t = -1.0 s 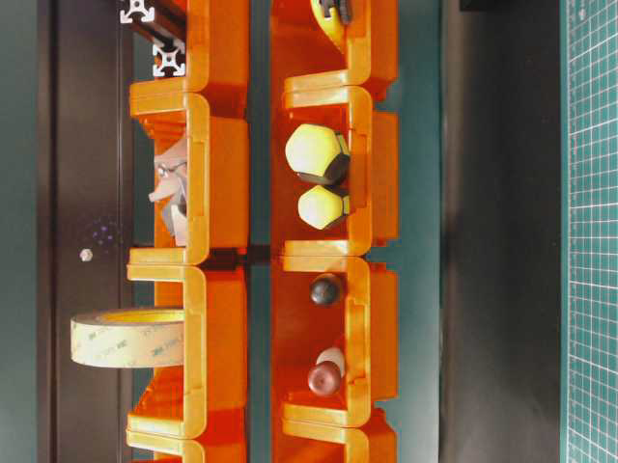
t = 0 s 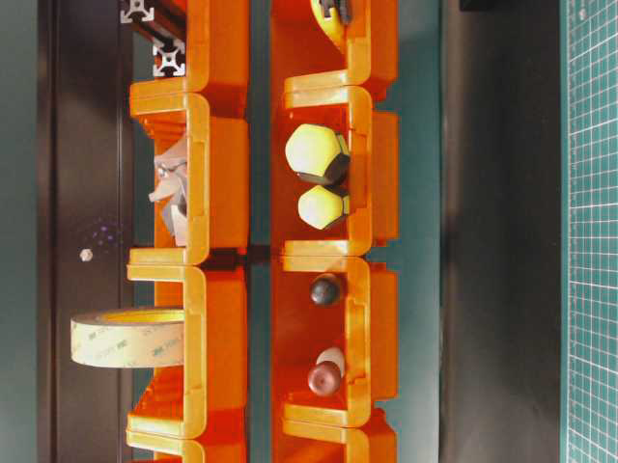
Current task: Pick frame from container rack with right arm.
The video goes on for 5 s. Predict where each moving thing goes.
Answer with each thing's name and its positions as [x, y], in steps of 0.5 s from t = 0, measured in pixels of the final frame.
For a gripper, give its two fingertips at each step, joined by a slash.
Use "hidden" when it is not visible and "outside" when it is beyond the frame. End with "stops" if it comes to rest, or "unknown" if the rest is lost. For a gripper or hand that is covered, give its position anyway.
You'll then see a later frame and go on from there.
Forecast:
long black aluminium extrusion frame: [166, 26] [166, 26] [166, 26] [166, 26] [166, 26] [151, 23] [73, 25] [61, 83] [300, 109] [595, 182] [574, 299]
black robot gripper: outside outside outside outside outside outside outside outside outside [564, 192]/[610, 139] [542, 296]/[587, 253]

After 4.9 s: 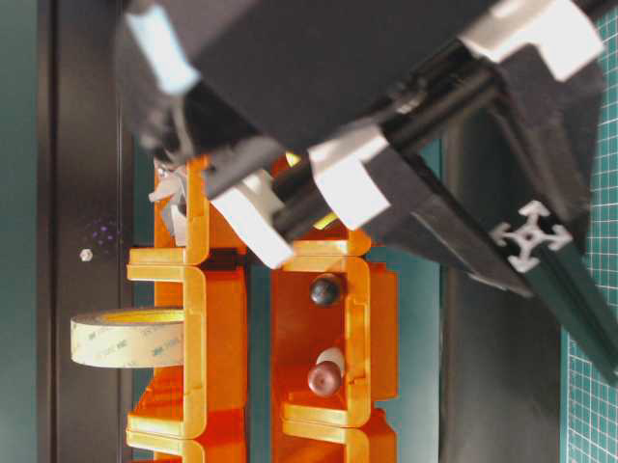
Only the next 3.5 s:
black robot gripper: [531, 294]/[582, 251] [586, 301]/[605, 260] [616, 289]/[616, 250] [616, 241]/[616, 187] [509, 177]/[530, 113] [340, 135]/[394, 95] outside outside

